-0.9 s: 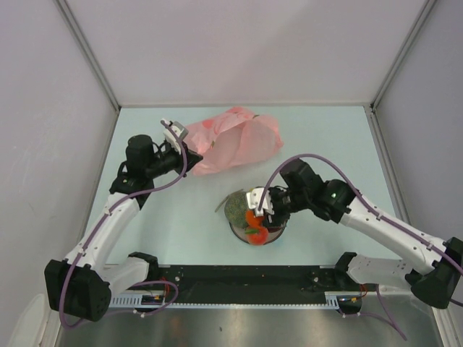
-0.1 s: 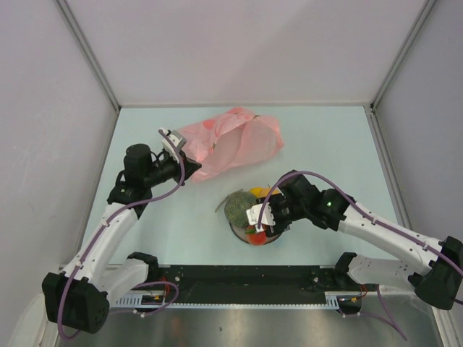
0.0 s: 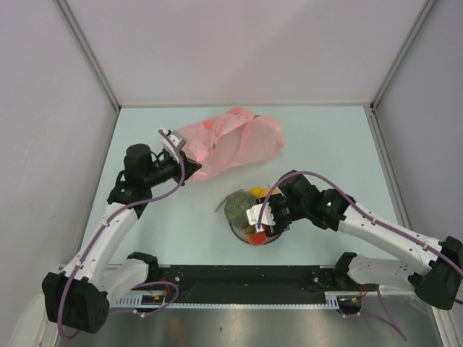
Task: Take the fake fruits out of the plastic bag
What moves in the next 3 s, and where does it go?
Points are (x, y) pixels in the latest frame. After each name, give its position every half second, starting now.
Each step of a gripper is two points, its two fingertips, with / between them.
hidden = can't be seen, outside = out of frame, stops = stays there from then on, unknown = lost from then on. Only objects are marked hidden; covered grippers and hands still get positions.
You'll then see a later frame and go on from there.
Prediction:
robot's left gripper: (201, 164)/(201, 164) (201, 165)/(201, 165) (202, 166)/(202, 166) (202, 167)/(202, 167) (202, 167)/(202, 167) (202, 167)/(202, 167) (189, 149)/(207, 163)
robot's right gripper: (265, 226)/(260, 209) (264, 226)/(259, 209) (263, 226)/(258, 209) (262, 227)/(258, 209) (263, 231)/(256, 203) (264, 229)/(258, 200) (304, 146)/(329, 139)

